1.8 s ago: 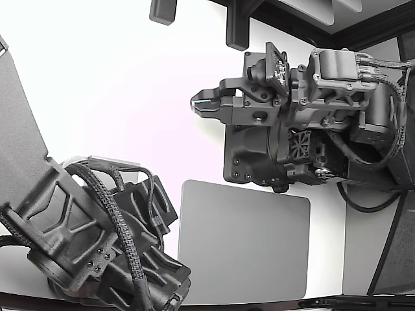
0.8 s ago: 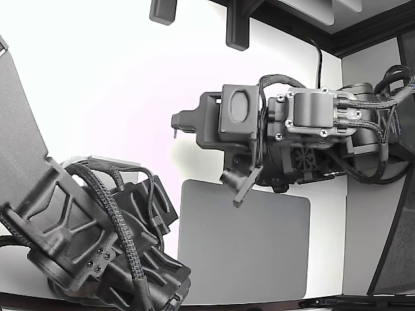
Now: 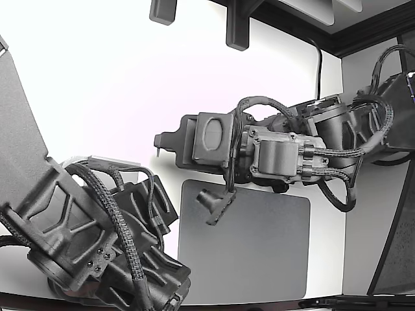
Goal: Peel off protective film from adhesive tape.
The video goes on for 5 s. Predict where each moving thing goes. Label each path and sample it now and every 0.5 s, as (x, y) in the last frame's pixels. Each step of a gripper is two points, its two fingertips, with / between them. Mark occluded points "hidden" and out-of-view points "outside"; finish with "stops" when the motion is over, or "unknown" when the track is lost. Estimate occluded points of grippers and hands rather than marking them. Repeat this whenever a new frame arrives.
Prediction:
right gripper: (154, 140)/(156, 143) (150, 146)/(153, 149) (147, 151)/(149, 154) (145, 154)/(147, 157) (145, 155)/(147, 157) (145, 155)/(147, 158) (144, 156)/(147, 158) (144, 157)/(147, 159) (144, 159)/(147, 162) (145, 161)/(148, 164) (146, 163)/(149, 165)

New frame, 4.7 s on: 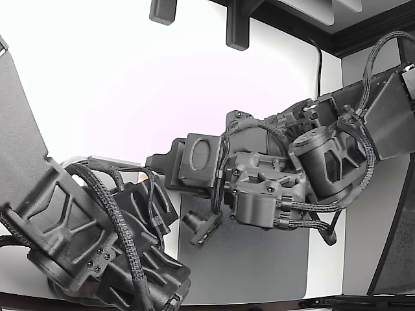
right gripper: (146, 162)/(148, 165) (147, 163)/(149, 166) (144, 162)/(147, 165) (141, 160)/(144, 163) (147, 163)/(149, 166) (147, 165)/(149, 168) (145, 167)/(148, 169) (145, 167)/(148, 170) (147, 168)/(150, 170) (158, 151)/(160, 159) (170, 131)/(171, 145)

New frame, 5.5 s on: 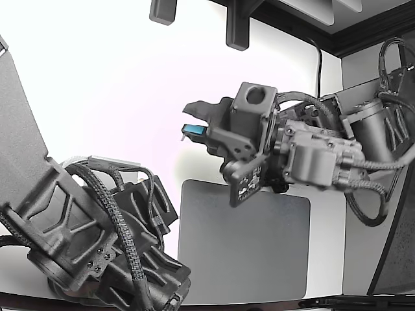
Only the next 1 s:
right gripper: (183, 110)/(183, 130) (189, 97)/(186, 121) (195, 84)/(190, 111)

